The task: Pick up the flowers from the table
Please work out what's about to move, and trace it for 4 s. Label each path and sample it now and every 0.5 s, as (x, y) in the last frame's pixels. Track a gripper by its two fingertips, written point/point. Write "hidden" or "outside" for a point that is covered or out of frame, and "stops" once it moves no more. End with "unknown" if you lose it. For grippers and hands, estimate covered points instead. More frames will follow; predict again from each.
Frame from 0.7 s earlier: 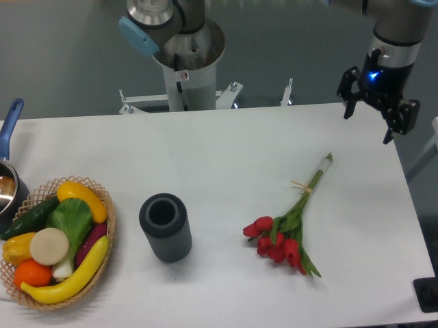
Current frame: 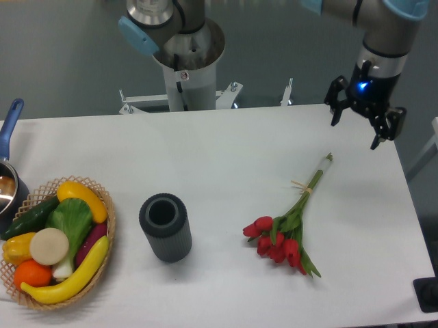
red tulip bouquet: (289, 228) (289, 228) (289, 228) (289, 228) (289, 228) (289, 228) (298, 222) (307, 216) (316, 210)
gripper: (373, 144)/(336, 122) (348, 164)/(312, 146) (331, 194)/(298, 175) (317, 217)/(285, 198) (306, 224)/(276, 205) (301, 227)/(280, 215) (299, 227)/(288, 220) (324, 217)/(311, 211) (323, 209)/(307, 203)

